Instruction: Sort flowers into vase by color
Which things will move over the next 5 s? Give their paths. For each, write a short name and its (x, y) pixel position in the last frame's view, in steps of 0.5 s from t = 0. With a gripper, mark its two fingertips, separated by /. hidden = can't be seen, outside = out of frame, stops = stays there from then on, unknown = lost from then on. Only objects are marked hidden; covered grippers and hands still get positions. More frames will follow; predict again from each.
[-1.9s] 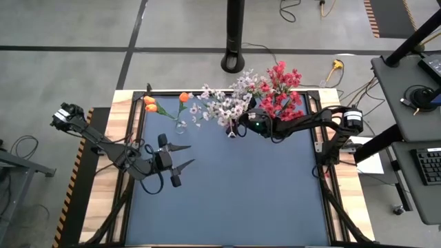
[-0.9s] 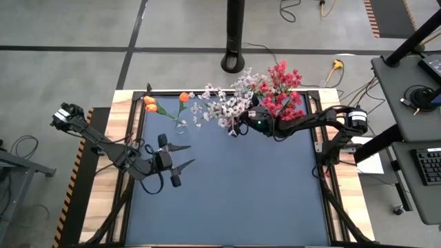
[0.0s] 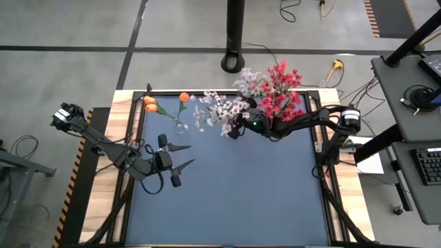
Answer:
robot's left gripper: (191, 147)/(195, 159) (191, 147)/(195, 159) (191, 147)/(195, 159) (191, 147)/(195, 159) (191, 147)/(195, 159) (191, 147)/(195, 159) (191, 147)/(195, 159) (191, 147)/(195, 159) (191, 147)/(195, 159) (191, 148)/(194, 159) (174, 163)/(177, 177)
robot's right gripper: (228, 112)/(228, 111) (228, 112)/(228, 111) (225, 116)/(228, 112) (223, 118)/(228, 111) (222, 118)/(227, 110) (220, 120)/(225, 109) (221, 122)/(227, 109) (220, 123)/(226, 108) (223, 125)/(230, 109) (230, 124)/(236, 107) (250, 153)/(255, 132)

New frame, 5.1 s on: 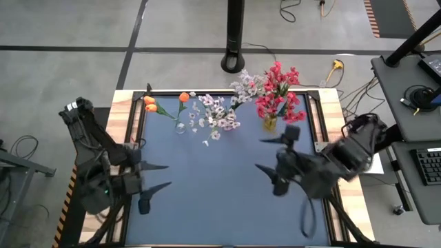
robot's left gripper: (170, 167)/(172, 181) (164, 179)/(164, 192) (170, 193)/(169, 206) (182, 170)/(187, 180) (188, 151)/(195, 161) (204, 202)/(199, 214) (172, 221)/(160, 228) (154, 207)/(142, 214) (152, 194)/(141, 201) (156, 181)/(145, 188) (160, 183)/(150, 190)
robot's right gripper: (255, 162)/(259, 140) (279, 182)/(282, 161) (276, 174)/(283, 156) (281, 164)/(288, 148) (276, 169)/(280, 151) (275, 167)/(280, 150) (275, 170)/(279, 152) (277, 175)/(277, 156) (276, 176)/(273, 158) (277, 165)/(273, 148) (281, 163)/(277, 147)

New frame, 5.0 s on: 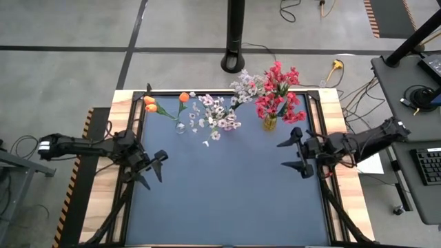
robot's right gripper: (281, 163)/(277, 147) (288, 158)/(284, 142) (284, 157)/(281, 141) (281, 153)/(279, 138) stops

